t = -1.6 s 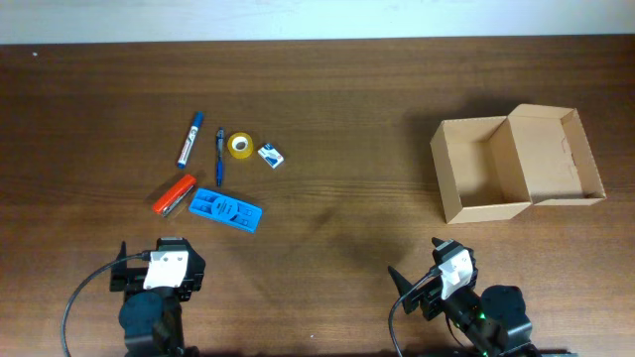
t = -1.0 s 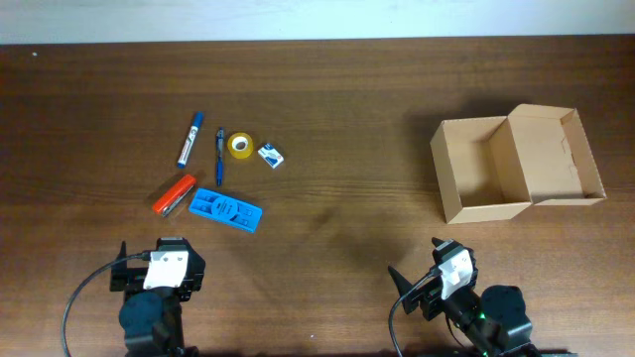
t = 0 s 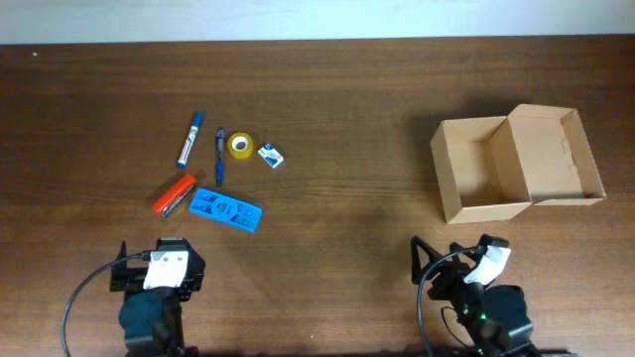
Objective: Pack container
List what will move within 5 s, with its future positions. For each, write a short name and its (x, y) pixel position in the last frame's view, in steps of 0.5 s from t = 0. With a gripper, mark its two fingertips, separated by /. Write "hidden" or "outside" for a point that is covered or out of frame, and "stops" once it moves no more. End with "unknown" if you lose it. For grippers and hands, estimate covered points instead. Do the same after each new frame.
open cardboard box: (515, 163) (515, 163) (515, 163) (444, 136) (383, 147) (347, 163) (340, 167) stops
robot's right gripper: (416, 240)/(451, 246) (409, 178)/(458, 182) (429, 172)/(466, 174) (401, 170)/(401, 170) (349, 220)/(349, 220) (348, 224)/(348, 218) (337, 250)/(343, 198) (377, 281)/(417, 242) (415, 294)/(461, 259) stops

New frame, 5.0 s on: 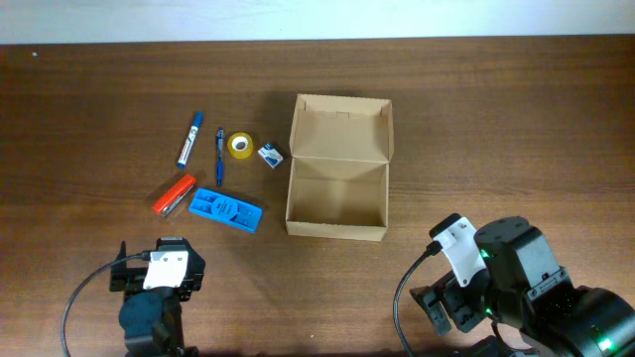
blue rectangular plastic item: (225, 209) (225, 209) (225, 209) (225, 209) (225, 209) (225, 209) (225, 209) (225, 209) (226, 210) (225, 196) (253, 167)
robot's left gripper: (124, 244)/(181, 242) (162, 228)/(218, 237) (162, 193)/(216, 200) (169, 173)/(214, 160) (191, 186)/(228, 159) (204, 227)/(232, 191) (209, 224)/(234, 187) (214, 222)/(231, 197) (215, 222)/(231, 198) (216, 222)/(229, 203) (243, 143)/(265, 129)

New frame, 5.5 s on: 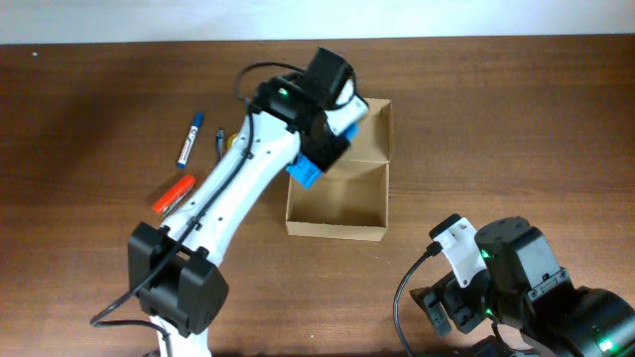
blue rectangular plastic item: (323, 155) (330, 192) (330, 199) (326, 204) (326, 209) stops
robot's left gripper: (316, 138)/(335, 156) (340, 175)/(338, 200) (335, 188)/(332, 209) (332, 194)/(329, 215) (332, 195)/(329, 216) (332, 192)/(328, 221) (345, 159)/(344, 192) (246, 109)/(263, 131) (225, 114)/(252, 104) (246, 140)/(281, 107) (250, 156)/(274, 117)

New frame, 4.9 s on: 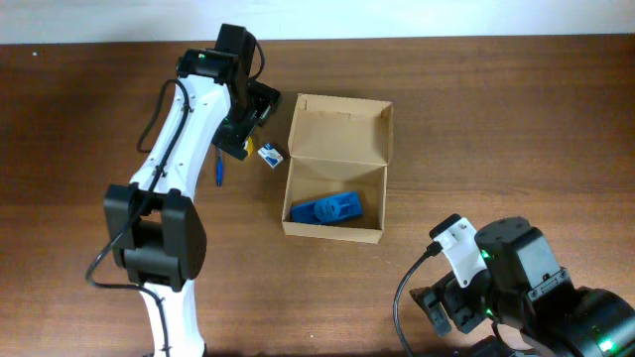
small blue and white box: (271, 155) (271, 155) (271, 155) (271, 155) (271, 156) (270, 157) (259, 144) (256, 116) (257, 139) (241, 178) (241, 178)
robot's left gripper: (247, 151)/(272, 111) (258, 165)/(279, 132) (263, 165)/(284, 133) (259, 164)/(281, 133) (262, 167)/(279, 143) (267, 162)/(273, 154) (252, 145)/(259, 138) (262, 111)/(273, 105) (240, 139)/(256, 131) (250, 155)/(275, 139) (236, 199)/(248, 159)

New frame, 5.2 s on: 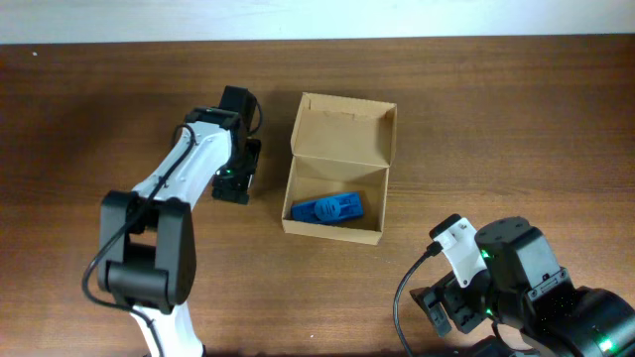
small blue and white box: (241, 178) (241, 178) (250, 171) (257, 165) hidden hidden hidden (374, 219) stops
robot's left gripper: (238, 198)/(246, 161) (235, 195)/(242, 165) (236, 183)/(238, 174) (259, 157)/(266, 148) (345, 182)/(356, 180) (366, 203)/(377, 203) (361, 207)/(387, 208) (287, 153)/(319, 145) (150, 169)/(181, 155) (173, 190)/(196, 195) (157, 190)/(193, 205)

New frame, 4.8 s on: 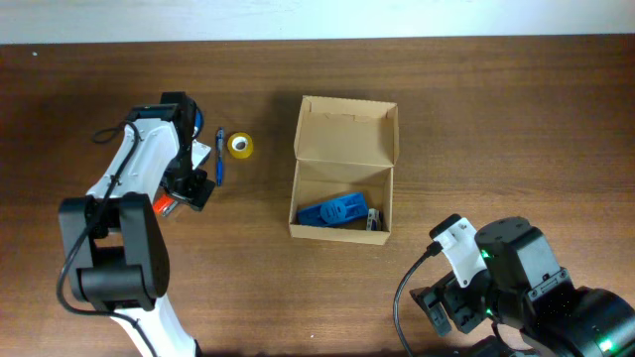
orange stapler: (175, 195) (177, 195) (182, 199) (225, 157) (313, 172) (326, 183) (330, 187) stops
robot's left gripper: (153, 190)/(195, 207) (161, 186)/(197, 200) (183, 193)/(190, 195) (229, 143)/(237, 147) (337, 154)/(340, 162) (332, 172)/(334, 180) (331, 168)/(337, 191) (290, 120)/(305, 144) (223, 117)/(260, 141) (230, 129)/(263, 151) (233, 138)/(257, 153)

